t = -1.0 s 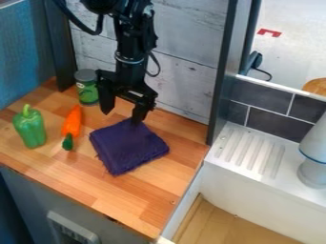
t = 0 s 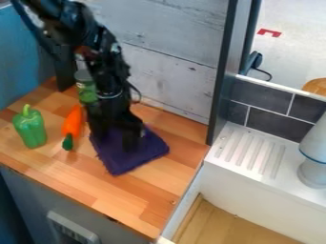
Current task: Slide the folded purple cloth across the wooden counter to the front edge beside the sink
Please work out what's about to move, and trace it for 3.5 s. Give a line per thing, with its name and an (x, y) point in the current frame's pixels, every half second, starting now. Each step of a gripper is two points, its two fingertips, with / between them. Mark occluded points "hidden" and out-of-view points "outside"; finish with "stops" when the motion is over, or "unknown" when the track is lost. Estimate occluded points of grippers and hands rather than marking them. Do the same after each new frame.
folded purple cloth: (128, 146) (128, 148) (124, 158) (130, 170) (156, 190) (167, 204) (165, 209) (140, 203)
black robot gripper: (100, 141)/(129, 151) (100, 144)/(129, 154) (97, 161)/(126, 171) (103, 172)/(134, 182) (127, 193)/(159, 207) (136, 205)/(167, 225) (131, 209)/(162, 230) (106, 206)/(138, 223)

